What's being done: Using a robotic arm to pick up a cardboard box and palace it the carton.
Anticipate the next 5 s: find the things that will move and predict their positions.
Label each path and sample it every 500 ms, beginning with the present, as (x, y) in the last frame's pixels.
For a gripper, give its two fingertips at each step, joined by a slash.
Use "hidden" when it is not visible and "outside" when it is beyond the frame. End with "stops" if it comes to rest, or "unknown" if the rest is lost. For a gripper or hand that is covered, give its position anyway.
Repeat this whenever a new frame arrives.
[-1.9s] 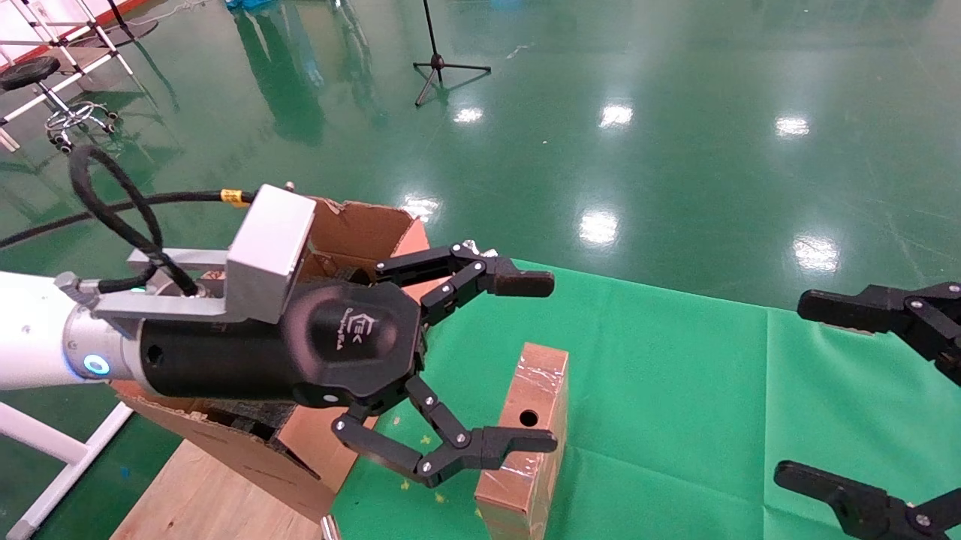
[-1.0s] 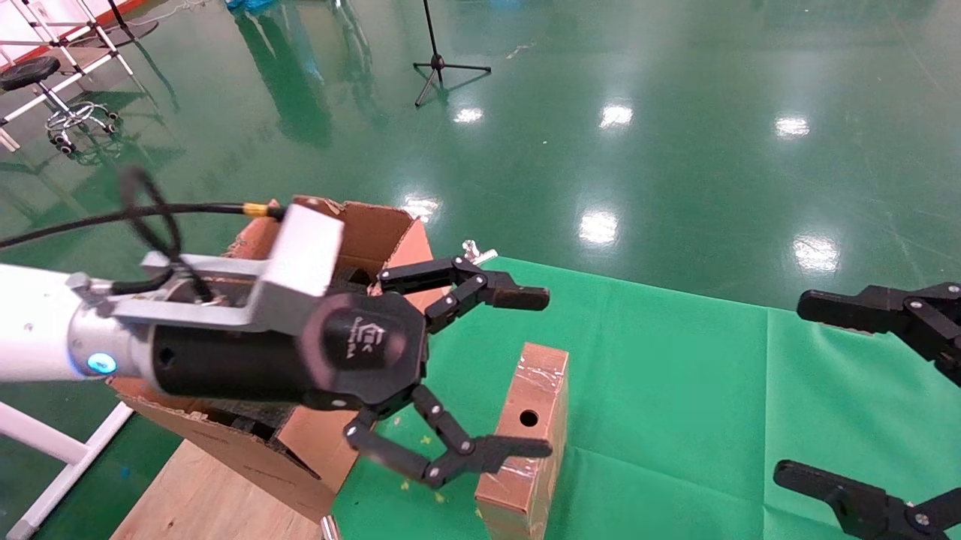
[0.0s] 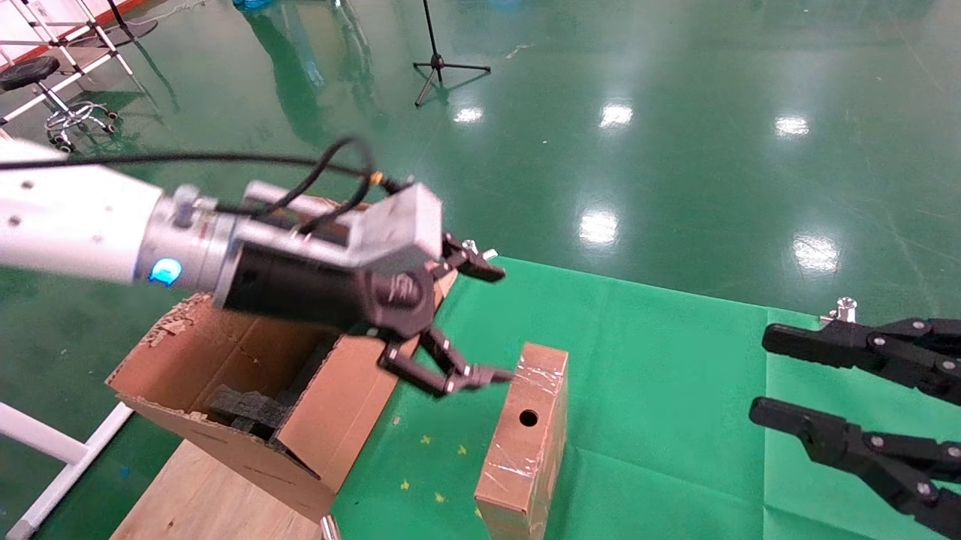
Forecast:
small taped cardboard box: (524, 447) (524, 447) (524, 447) (524, 447) (524, 447) (524, 447) (524, 447) (520, 429) (514, 400) (507, 370) (402, 338)
robot's left gripper: (515, 374)/(512, 292) (540, 349)/(524, 278) (515, 341)/(496, 278) (542, 337)/(506, 284) (575, 396)/(525, 346) (575, 446)/(523, 391) (576, 459)/(524, 403) (575, 458)/(525, 404) (571, 454)/(531, 411) (537, 373)/(520, 353) (365, 155)/(356, 145)
robot's right gripper: (910, 466)/(919, 381) (902, 431)/(905, 406) (902, 422)/(903, 414) (902, 422)/(903, 414) (902, 422)/(903, 414) (902, 422)/(903, 414) (902, 422)/(903, 414) (902, 430)/(905, 406) (909, 461)/(917, 383) (933, 504)/(944, 361) (950, 525)/(959, 353)

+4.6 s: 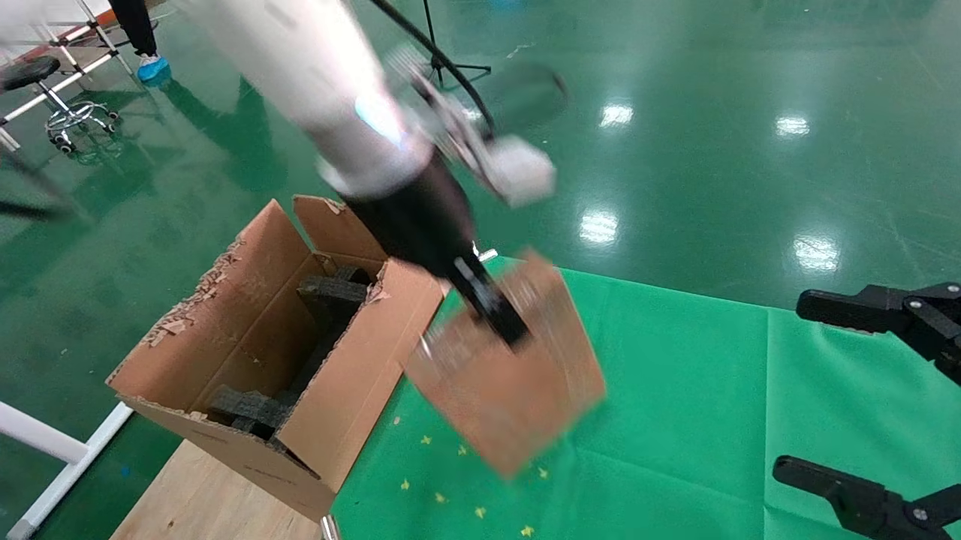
small taped cardboard box: (506, 365) (376, 331) (245, 298) (235, 278) (231, 307) (232, 328) (238, 341) (241, 347) (252, 337) (293, 368) (293, 368)
robot's left gripper: (519, 327)/(505, 311) (324, 154)/(315, 144) (239, 239)/(231, 231) (238, 242)/(229, 236) (227, 277)/(218, 272) (230, 312)/(221, 307) (236, 334)/(228, 329) (240, 337)/(231, 331) (244, 340)/(225, 330) (273, 304)/(240, 285) (318, 261)/(282, 233)
robot's right gripper: (938, 511)/(949, 359) (950, 526)/outside stops

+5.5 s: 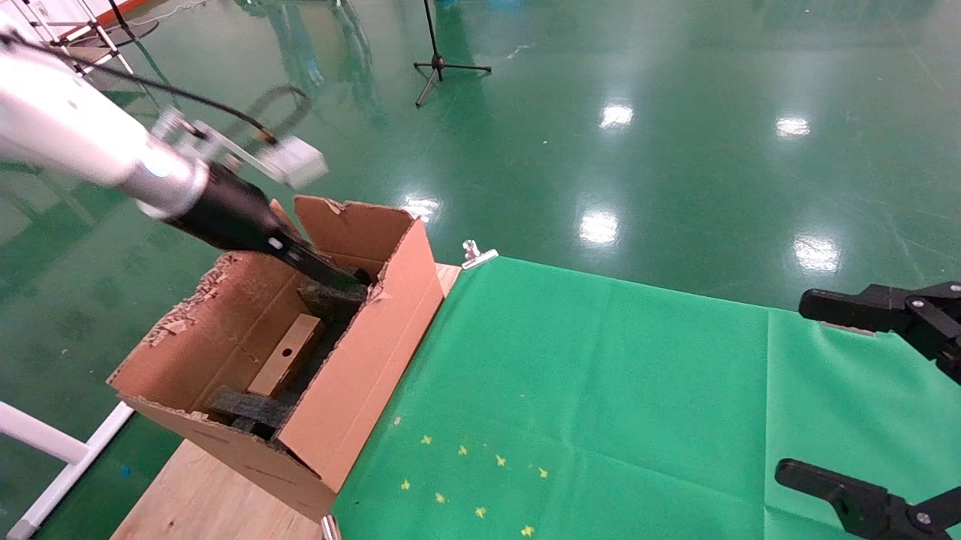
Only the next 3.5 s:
robot's left gripper: (355, 280)/(323, 249) (460, 328)/(436, 290) (535, 361)/(518, 304) (561, 388)/(553, 298) (546, 432)/(547, 298) stops

